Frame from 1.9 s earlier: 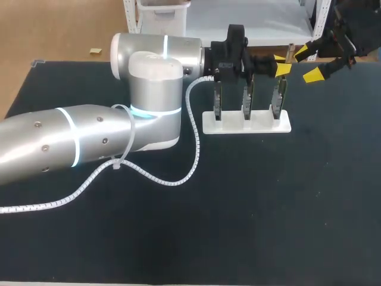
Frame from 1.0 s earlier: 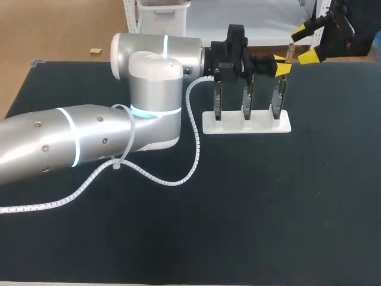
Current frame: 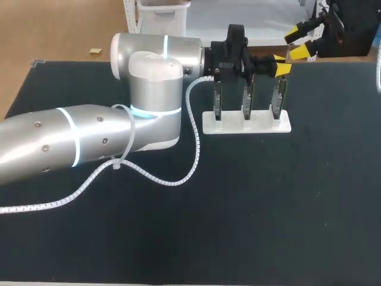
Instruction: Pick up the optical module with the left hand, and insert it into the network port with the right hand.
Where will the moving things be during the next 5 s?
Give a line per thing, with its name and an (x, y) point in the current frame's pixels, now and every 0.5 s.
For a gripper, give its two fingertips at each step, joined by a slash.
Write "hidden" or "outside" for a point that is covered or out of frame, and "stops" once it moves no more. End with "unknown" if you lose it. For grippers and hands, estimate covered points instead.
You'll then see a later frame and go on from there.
robot's left gripper: (288, 65)/(289, 68) (287, 65)/(288, 68) (286, 61)/(291, 72) (279, 56)/(286, 77) (272, 62)/(280, 83) (271, 66)/(277, 87) (272, 68)/(277, 90) (270, 73)/(276, 94) (272, 72)/(277, 94) (273, 74)/(277, 96) (274, 75)/(278, 97)

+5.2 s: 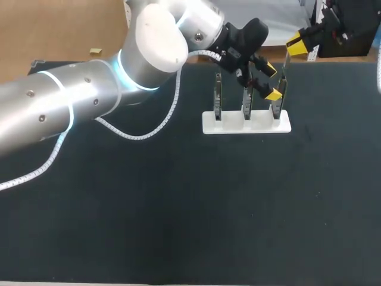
silver optical module: (288, 57) (288, 58) (289, 61) (288, 63) (286, 65) (285, 67) stops
robot's right gripper: (289, 52)/(288, 49) (289, 52)/(288, 49) (289, 55)/(288, 52) (289, 58)/(288, 55) (287, 59)/(286, 56) (286, 62)/(285, 59) stops

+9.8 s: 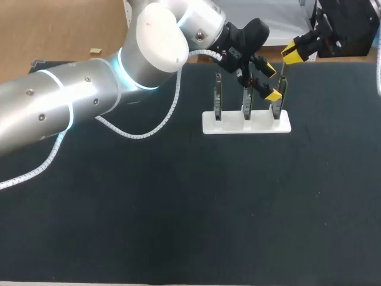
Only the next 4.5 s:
silver optical module: (283, 66) (284, 69) (283, 70) (283, 72) (283, 72) (283, 73) (283, 73) (283, 73) (283, 77) (282, 83)
robot's right gripper: (285, 61)/(284, 57) (286, 63)/(285, 60) (285, 65)/(284, 62) (285, 67)/(283, 61) (293, 64)/(288, 45) (294, 53)/(290, 44) (286, 54)/(286, 54) (285, 57)/(285, 57) (285, 67)/(285, 67) (283, 71)/(283, 71)

